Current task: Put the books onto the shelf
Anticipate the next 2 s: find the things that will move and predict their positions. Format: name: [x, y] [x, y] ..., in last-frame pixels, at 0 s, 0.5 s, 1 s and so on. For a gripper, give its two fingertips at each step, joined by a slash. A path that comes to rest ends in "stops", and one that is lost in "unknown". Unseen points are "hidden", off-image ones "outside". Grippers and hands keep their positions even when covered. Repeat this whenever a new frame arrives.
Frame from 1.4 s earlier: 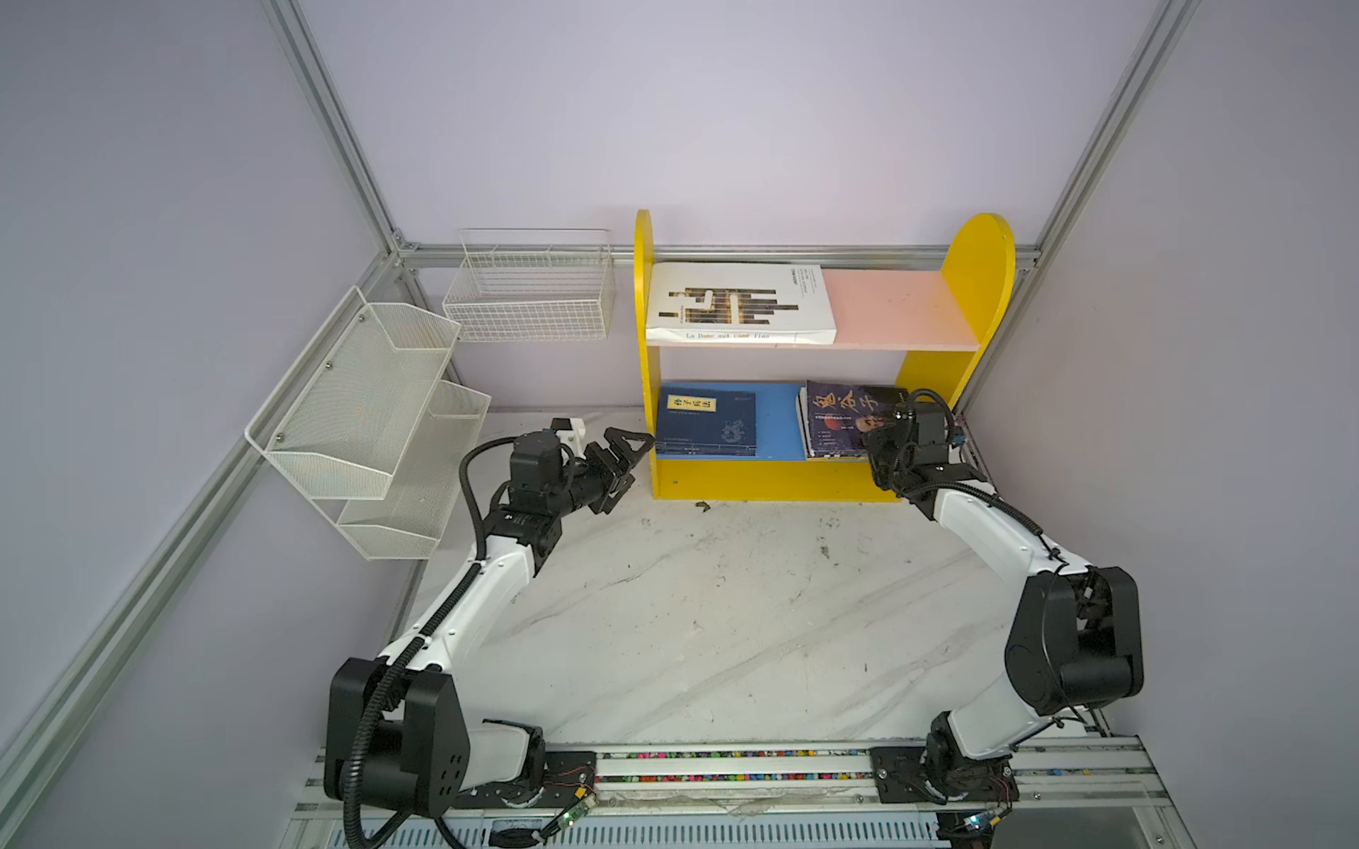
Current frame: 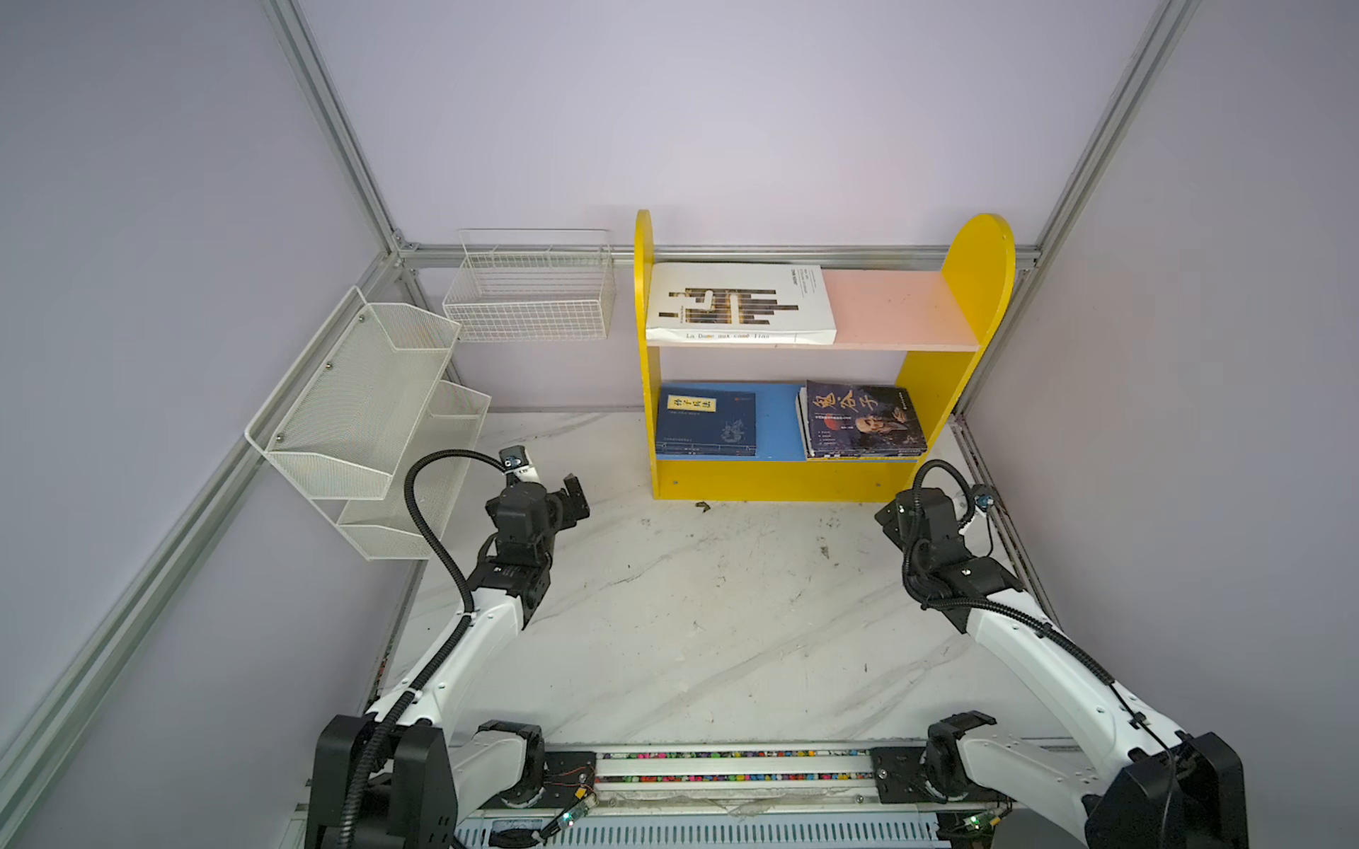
robot's left gripper: [516, 491]/[572, 477] [508, 532]/[561, 523] [502, 524]/[556, 512] stops
robot's right gripper: [901, 500]/[940, 539] [904, 500]/[954, 532] [891, 492]/[942, 513] [879, 488]/[930, 501] [870, 488]/[921, 497]

